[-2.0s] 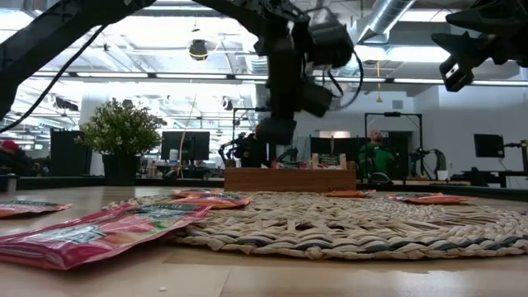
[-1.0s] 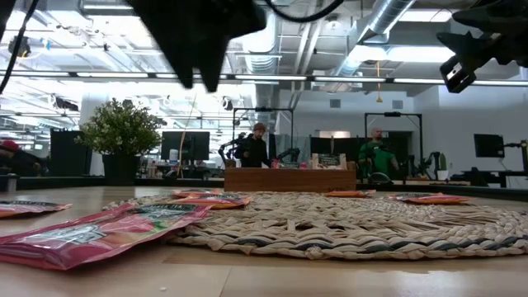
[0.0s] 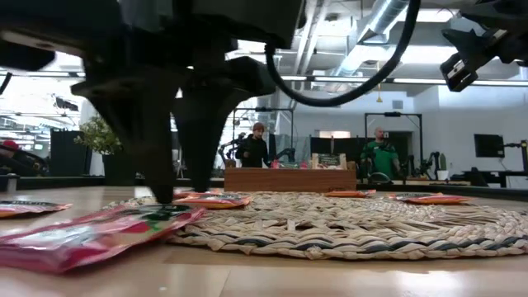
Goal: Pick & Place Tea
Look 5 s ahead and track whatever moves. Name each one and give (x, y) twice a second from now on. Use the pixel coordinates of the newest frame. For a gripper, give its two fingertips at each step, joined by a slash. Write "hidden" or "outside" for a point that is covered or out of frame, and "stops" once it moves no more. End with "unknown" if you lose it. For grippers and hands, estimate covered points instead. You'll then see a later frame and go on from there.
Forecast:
red tea packet: (92, 234) (87, 235) (87, 235) (87, 235) (86, 237) (88, 235) (86, 233) (68, 231) stops
robot's left gripper: (197, 192)/(165, 201) (186, 193)/(154, 202) (156, 180)/(109, 183) (179, 195)/(142, 201) (178, 219)/(141, 231) (172, 220)/(156, 226) (167, 223)/(158, 226) (169, 146)/(169, 146) (150, 145)/(150, 145) (144, 182)/(120, 186) (158, 195)/(124, 202)

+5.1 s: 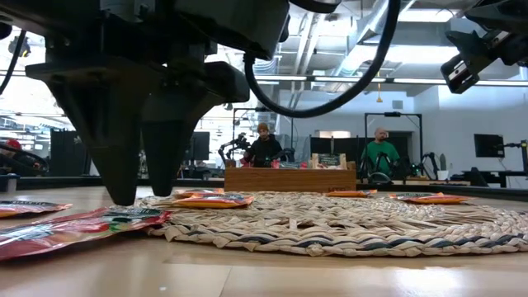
red tea packet: (68, 230) (70, 234) (82, 219) (111, 176) (149, 131) (246, 75) (285, 106) (288, 127) (291, 147) (291, 149) (291, 152)
robot's left gripper: (158, 195)/(125, 202) (155, 216)/(116, 224) (145, 226)/(133, 228) (136, 216)/(136, 216) (148, 72)/(148, 72) (249, 51)/(249, 51) (284, 90)/(284, 90) (291, 111)/(291, 111) (292, 131)/(292, 131) stops

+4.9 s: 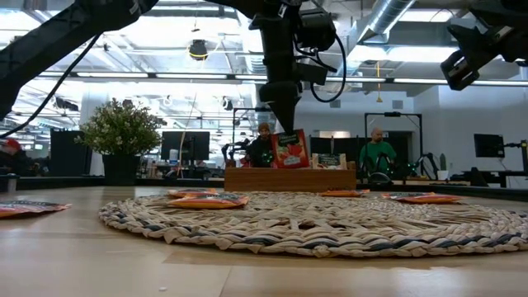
red tea packet: (290, 150) (291, 156) (291, 161) (292, 158) (297, 154) (291, 155) (291, 155) (291, 155) (291, 155) (290, 167) (290, 167)
robot's left gripper: (291, 134)/(291, 134) (285, 151)/(285, 151) (283, 148)/(283, 148) (286, 145)/(286, 145) (296, 141)/(296, 141) (288, 141)/(288, 141) (288, 140)/(288, 140) (289, 141)/(289, 141) (290, 140)/(290, 140) (293, 138)/(291, 141) (283, 114)/(283, 116)

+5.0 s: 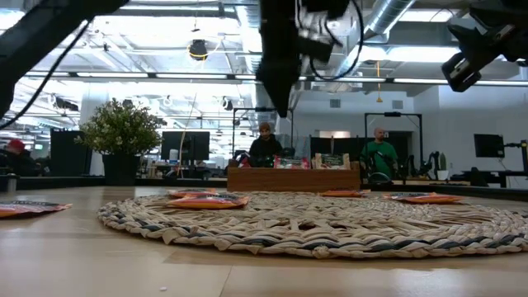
robot's left gripper: (283, 114)/(283, 116) (290, 82)/(290, 78) (274, 151)/(275, 150) (211, 121)/(214, 115) (170, 65)/(170, 57) (156, 49)/(157, 42) (153, 52)/(154, 46) (152, 54)/(153, 48) stops
robot's right gripper: (467, 11)/(450, 29) (466, 10)/(450, 30) (462, 13)/(446, 32) (461, 14)/(446, 33) outside/(444, 12) outside/(518, 30) outside outside outside outside outside

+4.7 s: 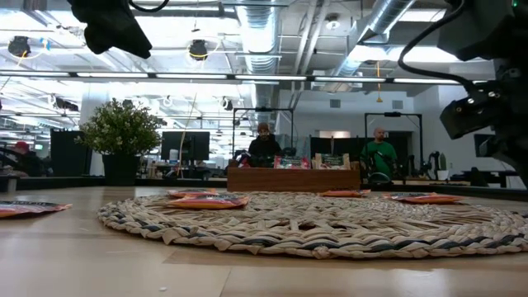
pink tea packet: hidden hidden hidden (401, 79) (314, 114) (290, 145) (291, 159) (290, 161) (291, 162) stops
robot's left gripper: (152, 56)/(152, 49) (149, 58)/(150, 52) (149, 58)/(150, 52) (151, 59)/(152, 53) (150, 61)/(151, 56) (146, 65)/(147, 61) stops
robot's right gripper: outside outside outside (393, 73)/(393, 73) (295, 99)/(295, 99) (290, 141)/(290, 141) (287, 147)/(287, 147) (288, 147)/(288, 147) (291, 148)/(291, 148) stops

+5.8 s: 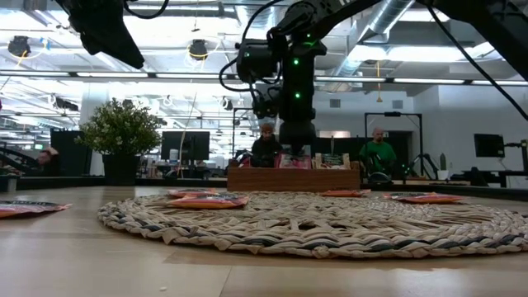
robot's left gripper: (144, 67)/(145, 63) (144, 67)/(145, 63) (142, 67)/(142, 63) (137, 69)/(137, 64) (136, 64)/(134, 56) (199, 78)/(201, 71) (233, 113)/(238, 106) (225, 113)/(230, 107) (216, 135)/(221, 128) (201, 147)/(206, 143) (190, 174)/(196, 171)
robot's right gripper: (296, 153)/(296, 148) (292, 147)/(292, 143) (295, 93)/(296, 91) (334, 44)/(333, 45) (387, 73)/(383, 74) (410, 62)/(408, 65) (431, 59)/(428, 66) (430, 38)/(426, 47) (432, 51)/(428, 58) (425, 58)/(423, 64) (421, 62)/(419, 68)

